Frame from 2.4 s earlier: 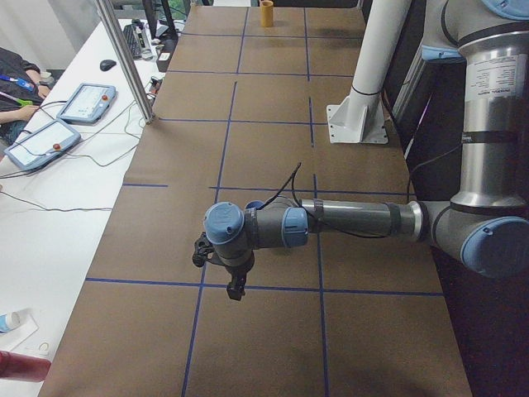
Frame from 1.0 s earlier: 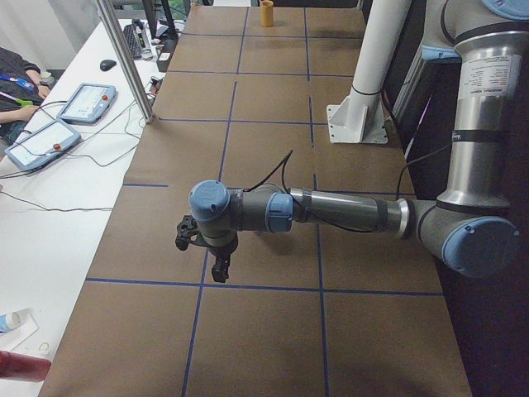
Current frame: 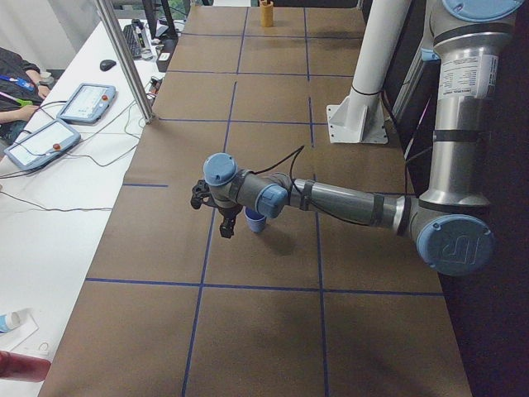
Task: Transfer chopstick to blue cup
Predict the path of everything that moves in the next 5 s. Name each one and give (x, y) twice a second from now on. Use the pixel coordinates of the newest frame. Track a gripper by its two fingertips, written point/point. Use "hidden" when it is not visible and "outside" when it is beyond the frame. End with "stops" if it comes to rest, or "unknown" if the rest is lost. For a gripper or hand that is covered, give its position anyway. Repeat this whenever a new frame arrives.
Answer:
blue cup: (256, 217) (256, 217) (256, 217) (256, 217) (256, 212) (257, 177) (257, 142) (258, 109) (261, 111) stops
robot's left gripper: (231, 234)/(238, 210) (244, 232)/(248, 209) (252, 236)/(257, 214) (255, 236)/(258, 217) (254, 224)/(255, 222) (244, 195)/(244, 194) (253, 139)/(253, 138) (261, 115)/(260, 114) (265, 117)/(265, 117) (265, 119)/(265, 113) (261, 117)/(261, 103)

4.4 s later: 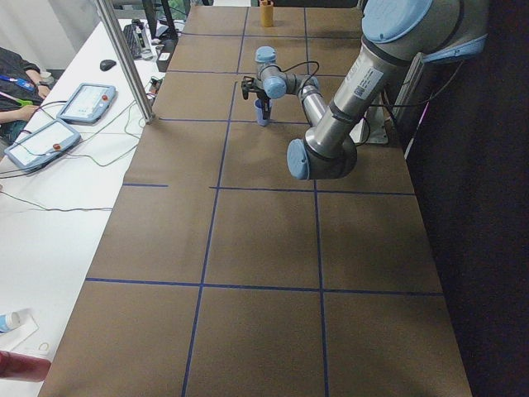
robot's left gripper: (265, 119)/(265, 115) (262, 117)/(262, 103) (251, 131)/(256, 114) (247, 136)/(253, 119) (241, 160)/(249, 143) (233, 225)/(241, 203) (252, 286)/(258, 257) (261, 294)/(265, 263) stops
robot's right gripper: (270, 6)/(268, 0) (269, 6)/(267, 0) (269, 6)/(267, 1) (261, 1)/outside outside outside outside outside outside (258, 1)/outside (254, 1)/outside

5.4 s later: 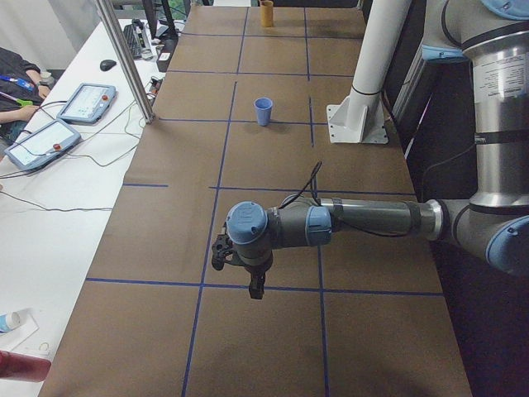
pink chopstick: hidden hidden hidden hidden hidden (247, 17) (248, 42) (250, 67) (253, 81) (257, 87) (259, 91)
robot's right gripper: (254, 0)/outside outside outside outside outside (233, 6)/(233, 5) (234, 36)/(235, 36) (236, 55)/(237, 54) (240, 66)/(241, 66) (245, 73)/(246, 72) (248, 77)/(249, 76)

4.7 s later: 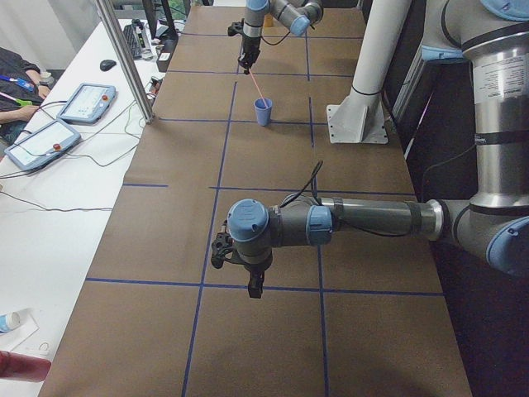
robot's right gripper: (246, 75)/(247, 74) (247, 78)/(251, 76) (245, 79)/(255, 71) (236, 61)/(245, 53) (232, 35)/(234, 27) (248, 17)/(247, 9) (270, 12)/(268, 5) (274, 12)/(272, 6) stops

